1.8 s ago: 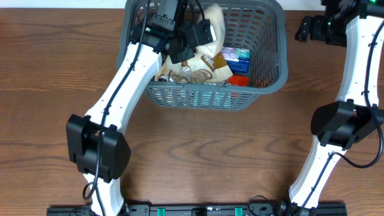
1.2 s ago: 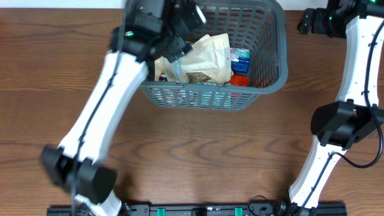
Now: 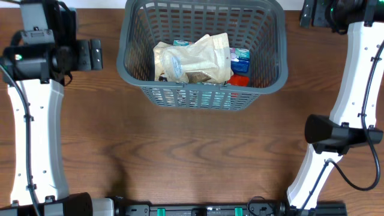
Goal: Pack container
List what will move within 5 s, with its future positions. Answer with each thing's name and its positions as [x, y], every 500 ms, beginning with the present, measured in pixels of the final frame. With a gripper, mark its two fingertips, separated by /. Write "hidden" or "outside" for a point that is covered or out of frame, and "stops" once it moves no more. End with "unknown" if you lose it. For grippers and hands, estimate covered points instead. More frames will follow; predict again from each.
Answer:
robot's left gripper: [56, 56]/[95, 55] [56, 83]/[97, 81] [55, 90]/[97, 88] stops
robot's right gripper: [303, 17]/[341, 19] [302, 26]/[348, 28] [286, 48]/[332, 47] [283, 48]/[328, 48] [271, 47]/[312, 47] [297, 64]/[338, 71] [303, 80]/[339, 92] [296, 94]/[327, 106] [289, 104]/[318, 114] [279, 110]/[311, 113] [273, 118]/[304, 119]

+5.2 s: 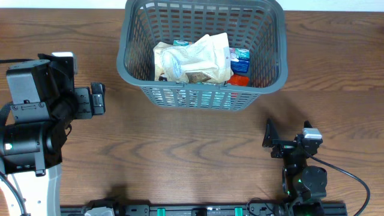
robot's left gripper: [56, 90]/[97, 89] [56, 90]/[97, 89] [56, 90]/[97, 89] [55, 90]/[96, 89] [68, 113]/[108, 112] [83, 114]/[120, 114] [90, 117]/[125, 117] [100, 120]/[133, 123] stops

